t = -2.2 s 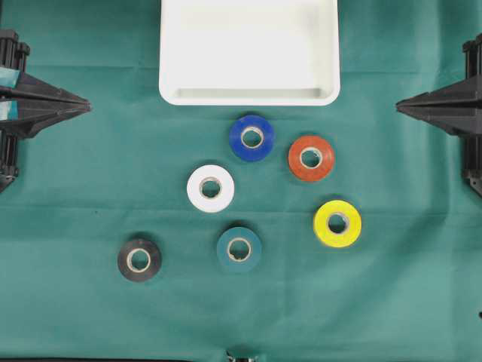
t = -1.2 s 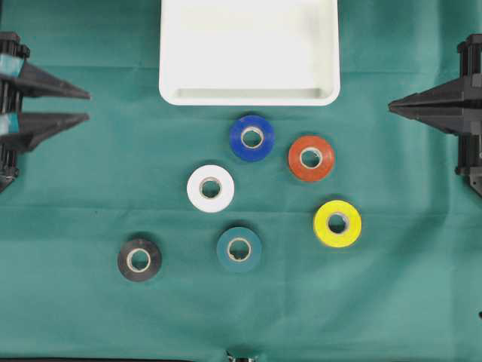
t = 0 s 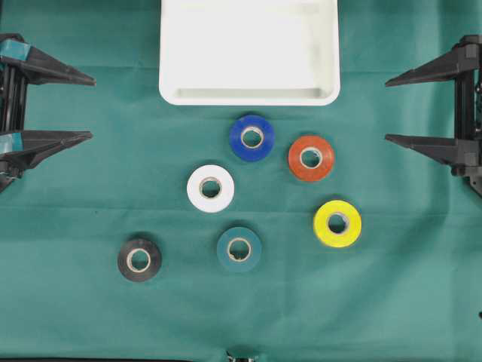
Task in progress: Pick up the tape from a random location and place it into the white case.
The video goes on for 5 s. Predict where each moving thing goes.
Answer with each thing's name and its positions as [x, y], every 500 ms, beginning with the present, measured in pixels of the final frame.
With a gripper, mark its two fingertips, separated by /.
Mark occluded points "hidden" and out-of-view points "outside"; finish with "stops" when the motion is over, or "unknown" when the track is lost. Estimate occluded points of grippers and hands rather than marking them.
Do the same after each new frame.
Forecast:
robot's left gripper: [95, 72]/[90, 140] [103, 68]/[98, 137] [193, 75]/[191, 143] [254, 74]/[252, 143] [261, 74]/[260, 141] [266, 92]/[265, 153] [255, 93]/[254, 151] [257, 93]/[256, 151] [262, 95]/[261, 153] [264, 112]/[262, 166] [257, 124]/[255, 173]
robot's right gripper: [400, 140]/[397, 74] [400, 140]/[397, 74] [400, 140]/[397, 73] [400, 140]/[397, 73] [399, 140]/[397, 74] [398, 141]/[395, 75] [395, 142]/[393, 76] [394, 142]/[391, 76] stops

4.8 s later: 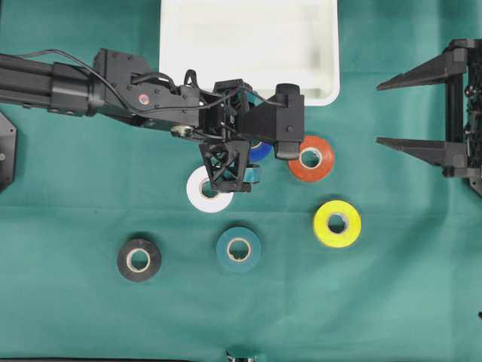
blue tape roll: [252, 138] [252, 138] [252, 138] [252, 138] [252, 139] [250, 139] [244, 135] [237, 123] [231, 108] [228, 99] [228, 99]
robot's left gripper: [259, 120]/[257, 170] [252, 129]/[251, 175] [251, 129]/[250, 175] [252, 136]/[251, 167] [250, 145]/[250, 157] [250, 145]/[250, 157] [247, 141]/[247, 153] [242, 126]/[242, 140] [236, 110]/[236, 125] [230, 100]/[230, 116] [230, 100]/[230, 116]

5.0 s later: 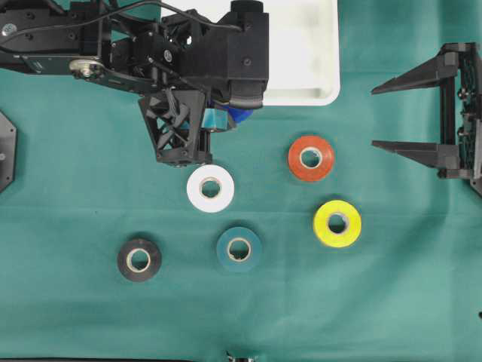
blue tape roll: [228, 99] [230, 80] [215, 5] [214, 3] [212, 1] [220, 8] [210, 27] [207, 37] [207, 43] stops
robot's left gripper: [230, 100]/[230, 116] [230, 84]/[230, 100] [217, 5]/[220, 20] outside/[216, 3] outside/[218, 1] [223, 7]/[226, 21] [222, 36]/[226, 47] [210, 39]/[214, 50] [209, 31]/[218, 56] [206, 22]/[221, 66] [201, 9]/[216, 55]

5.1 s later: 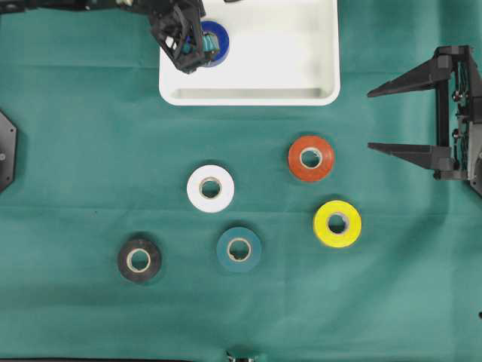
robot's left gripper: [201, 3]/[216, 51] outside/[212, 25] outside/[205, 19] outside/[213, 57] [218, 75]/[216, 137] [202, 68]/[200, 131] [128, 39]/[128, 109] [85, 43]/[88, 110] [81, 56]/[84, 119] stops
robot's right gripper: [380, 148]/[378, 86] [380, 148]/[378, 85] [380, 147]/[378, 85] [380, 147]/[378, 84] [380, 147]/[378, 84] [380, 147]/[378, 84] [380, 146]/[378, 83] [381, 147]/[378, 84] [380, 147]/[378, 84] [379, 148]/[377, 85] [381, 158]/[376, 95]

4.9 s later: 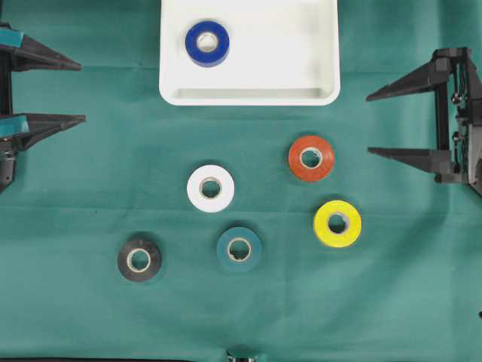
robot's right gripper: [380, 152]/[377, 89] [388, 189]/[376, 125] [381, 193]/[368, 131] [337, 199]/[325, 134] [247, 208]/[238, 142] [189, 203]/[182, 136] [186, 204]/[181, 139] [194, 207]/[196, 148] [210, 207]/[217, 151] stops

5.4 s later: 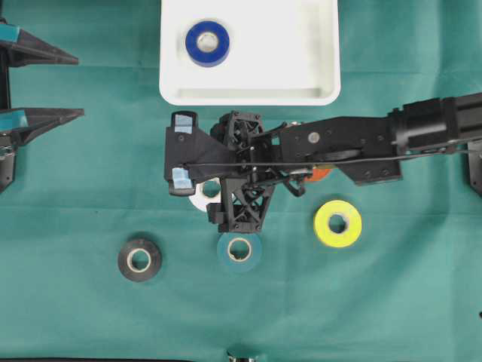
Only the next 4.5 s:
white tape roll: [210, 189] [210, 189] [210, 189] [210, 189] [211, 187] [212, 186] [212, 186] [214, 179] [217, 164] [220, 152]
robot's right gripper: [211, 210]/[219, 158] [211, 218]/[220, 170] [211, 223]/[219, 176] [210, 225]/[218, 179] [211, 221]/[218, 182] [213, 210]/[216, 191] [213, 211]/[216, 191] [215, 209]/[218, 190] [219, 200]/[222, 179] [224, 181]/[227, 158]

